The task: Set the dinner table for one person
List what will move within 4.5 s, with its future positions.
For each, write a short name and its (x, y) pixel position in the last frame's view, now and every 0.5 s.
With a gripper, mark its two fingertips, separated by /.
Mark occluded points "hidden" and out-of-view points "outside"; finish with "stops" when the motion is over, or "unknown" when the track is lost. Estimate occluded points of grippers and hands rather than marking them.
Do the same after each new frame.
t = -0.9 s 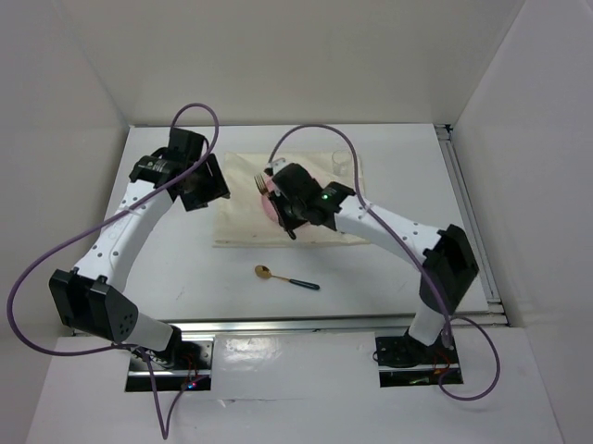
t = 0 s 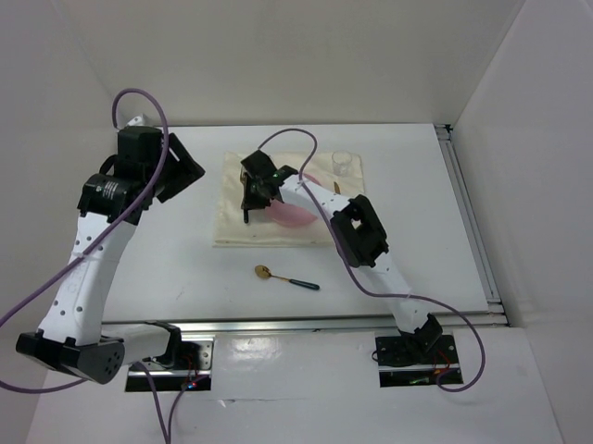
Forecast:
gold spoon with dark handle: (286, 278) (286, 278) (286, 278) (287, 277) (289, 276) (310, 243) (337, 208) (346, 203) stops
robot's left gripper: (181, 184)/(202, 170) (182, 185)/(204, 171) (187, 185)/(209, 173) (190, 187)/(212, 175) (191, 187)/(213, 176) (192, 187)/(214, 176) (193, 185)/(215, 174) (194, 184)/(216, 174) (196, 183)/(218, 173) (197, 178)/(218, 167)
robot's right gripper: (244, 208)/(247, 208) (242, 204)/(254, 204) (290, 260)/(307, 253) (296, 291)/(311, 278) (298, 289)/(301, 285) (307, 255)/(311, 252) (339, 213)/(344, 213) (345, 215)/(351, 214) (351, 185)/(380, 190) (407, 165)/(435, 182)

